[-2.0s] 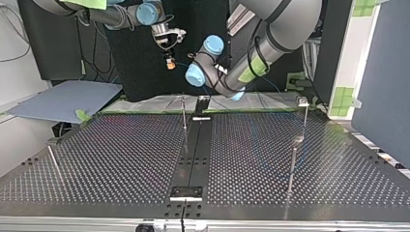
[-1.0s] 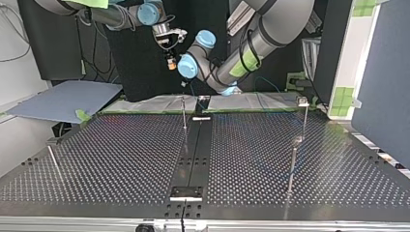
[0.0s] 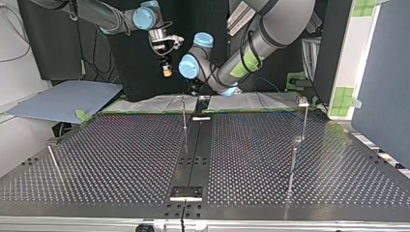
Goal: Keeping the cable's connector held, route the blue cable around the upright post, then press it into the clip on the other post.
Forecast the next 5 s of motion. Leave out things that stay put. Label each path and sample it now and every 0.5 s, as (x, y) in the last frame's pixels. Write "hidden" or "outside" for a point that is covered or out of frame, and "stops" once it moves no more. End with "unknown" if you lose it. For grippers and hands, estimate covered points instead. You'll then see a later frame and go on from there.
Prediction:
robot's left gripper: (193, 92) (199, 98) (200, 99) (204, 98) (202, 101) (199, 102) (195, 96) (191, 93) (189, 95) (188, 101) (189, 102)
robot's right gripper: (168, 71) (157, 80) (149, 83) (146, 86) (142, 89) (140, 88) (142, 86) (138, 90) stops

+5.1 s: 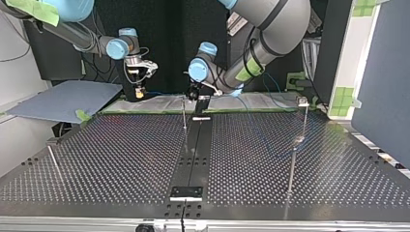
blue cable: (251, 119) (250, 119) (249, 120) (249, 120) (247, 122) (245, 123) (243, 125) stops
robot's left gripper: (189, 102) (192, 99) (190, 101) (190, 107) (192, 107) (194, 109) (197, 114) (199, 116) (197, 118) (199, 115) (195, 117)
robot's right gripper: (141, 93) (140, 93) (140, 96) (138, 99) (140, 98) (139, 100) (137, 105) (135, 110) stops

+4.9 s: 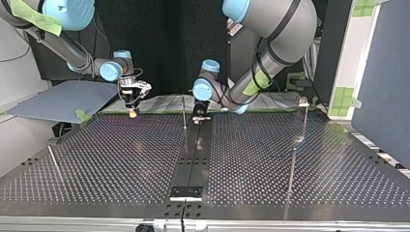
robot's left gripper: (197, 118) (194, 111) (195, 107) (192, 101) (189, 94) (187, 94) (186, 95) (188, 95) (191, 95) (199, 86) (208, 77)

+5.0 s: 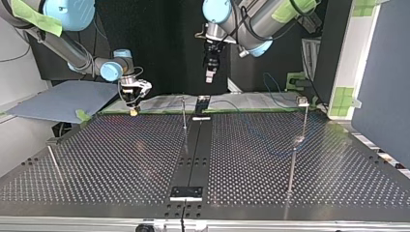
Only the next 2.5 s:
robot's left gripper: (208, 77) (218, 65) (226, 57) stops

